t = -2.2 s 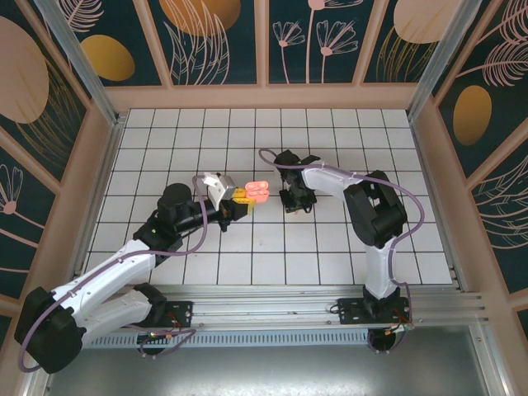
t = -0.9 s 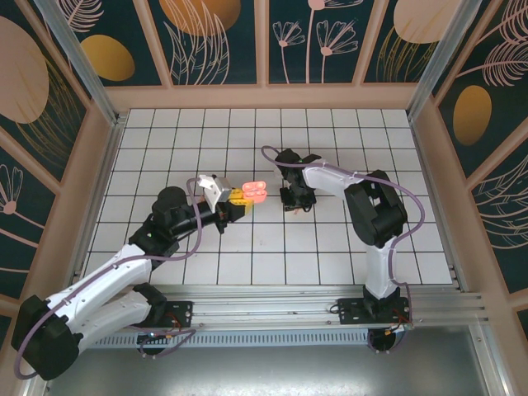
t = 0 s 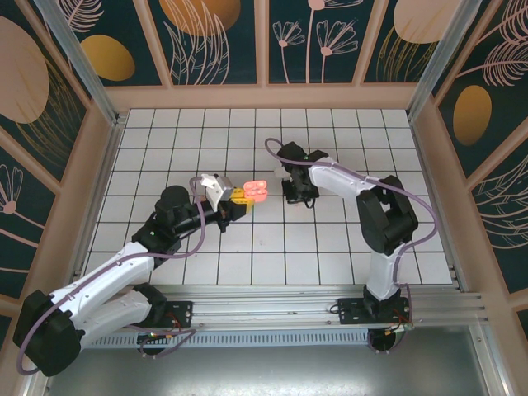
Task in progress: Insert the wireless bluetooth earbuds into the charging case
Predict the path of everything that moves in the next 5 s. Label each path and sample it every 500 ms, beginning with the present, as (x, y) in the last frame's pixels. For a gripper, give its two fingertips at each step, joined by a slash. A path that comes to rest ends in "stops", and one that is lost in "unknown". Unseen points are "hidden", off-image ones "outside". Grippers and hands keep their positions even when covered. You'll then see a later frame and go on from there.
pink earbud: (297, 204) hidden hidden hidden hidden hidden (261, 178) (262, 181) (262, 182) (262, 184) (261, 187)
robot's right gripper: (295, 200)/(299, 199) (294, 184)/(297, 184) (296, 170)/(300, 170) (298, 160)/(302, 160) (277, 168)/(281, 167) (267, 172)/(270, 170) (266, 173)/(270, 171) (267, 179)/(270, 177) (268, 181)/(270, 179) (267, 183)/(270, 180) (264, 188)/(269, 183)

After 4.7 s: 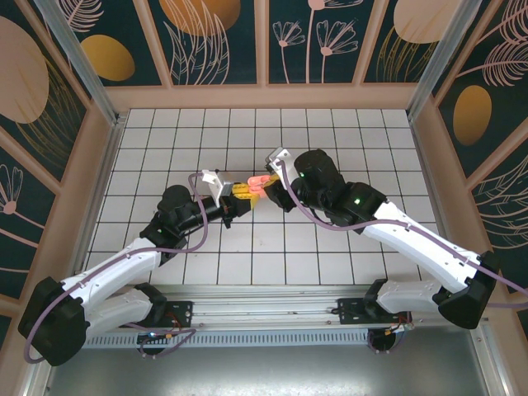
robot's right gripper: (266, 186)/(270, 182) (264, 189)/(269, 183) (264, 189)/(269, 183) (263, 193)/(270, 185) (274, 184)/(281, 178) (260, 185)/(266, 180) (262, 177)/(270, 174) (260, 177)/(268, 173) (257, 184)/(265, 179) stops

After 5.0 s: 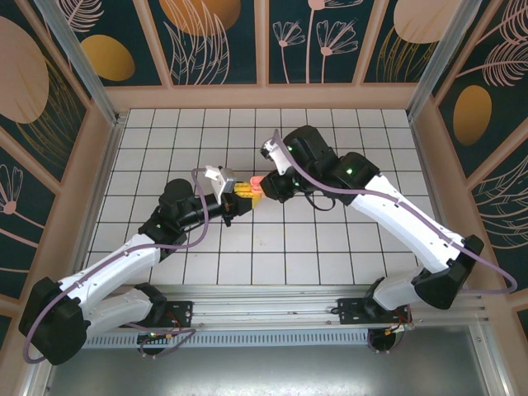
robot's right gripper: (264, 185)/(268, 182) (265, 189)/(269, 185) (265, 191)/(272, 184) (266, 188)/(274, 181) (272, 181)/(280, 174) (271, 182)/(274, 179) (270, 186)/(272, 184) (274, 191)/(276, 189) (276, 175)/(285, 169) (262, 175)/(277, 172) (261, 173)/(276, 170)

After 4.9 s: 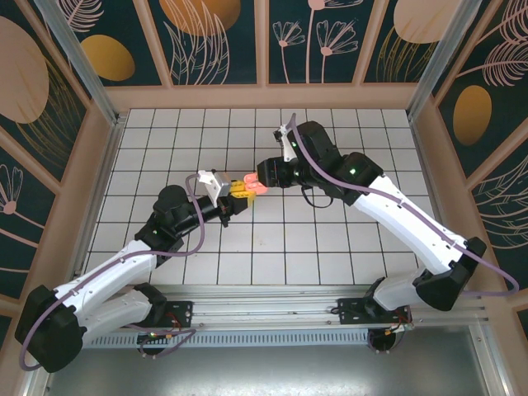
robot's right gripper: (261, 172)/(276, 169) (259, 175)/(273, 172) (261, 175)/(269, 173) (263, 177)/(270, 175) (262, 178)/(273, 175) (259, 179)/(271, 177) (261, 179)/(268, 178) (265, 181)/(270, 180) (268, 181)/(272, 180) stops

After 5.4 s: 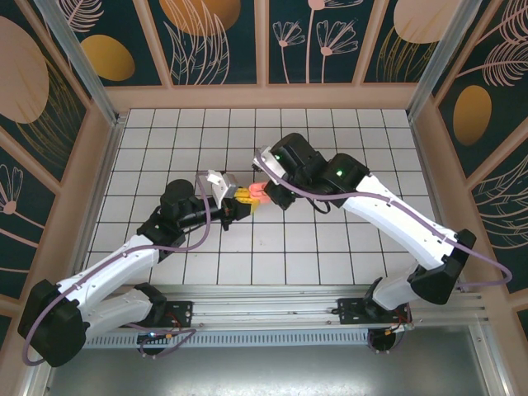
pink charging case: (261, 193) (262, 195) (262, 196) (263, 198) (264, 199) (264, 200) (265, 202) (265, 203) (265, 203) (261, 196) (245, 185)
pink earbud: (264, 189) (264, 192) (265, 195) (265, 198) (266, 199) (268, 202) (268, 205) (267, 208) (266, 208) (264, 200) (251, 185)
robot's left gripper: (256, 196)/(257, 199) (258, 200)/(259, 203) (259, 200)/(260, 204) (258, 199)/(259, 204) (258, 200)/(259, 204) (258, 202)/(260, 206) (259, 203)/(260, 207) (259, 203)/(260, 208) (259, 205)/(260, 210) (258, 198)/(259, 203) (239, 188)/(242, 191)
robot's right gripper: (269, 190)/(271, 187) (265, 198)/(266, 196) (267, 198)/(268, 196) (269, 198)/(270, 196) (270, 198)/(271, 196) (274, 199)/(274, 197) (275, 200)/(276, 198) (275, 205)/(276, 200) (274, 209)/(275, 198) (272, 213)/(277, 183) (284, 153)/(309, 131)

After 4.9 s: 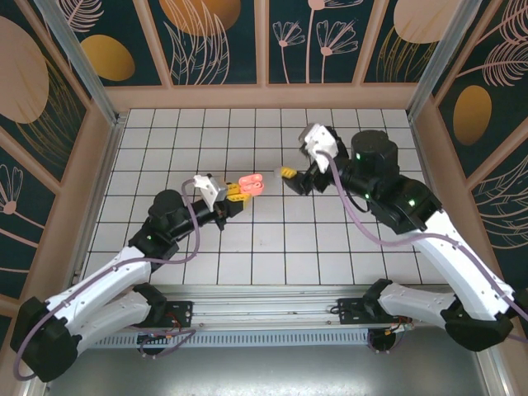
pink charging case: (251, 186) (230, 182) (222, 188) (218, 192) (218, 192) (217, 193) (216, 193) (217, 193) (219, 191) stops
pink earbud: (257, 186) (237, 182) (228, 188) (224, 192) (224, 192) (224, 193) (223, 193) (223, 193) (226, 191) stops
robot's left gripper: (245, 189)/(248, 193) (225, 188)/(228, 192) (217, 194)/(220, 198) (213, 198)/(216, 201) (213, 198)/(216, 201) (213, 198)/(216, 202) (212, 199)/(215, 202) (211, 199)/(215, 202) (215, 197)/(218, 200) stops
robot's right gripper: (283, 168)/(305, 139) (279, 147)/(298, 146) (208, 177)/(222, 178) (202, 185)/(213, 186) (201, 195)/(212, 196) (201, 199)/(209, 198) (203, 204)/(208, 203) (214, 201)/(216, 200) (267, 204)/(268, 203) (296, 224)/(299, 222) (293, 217)/(303, 213)

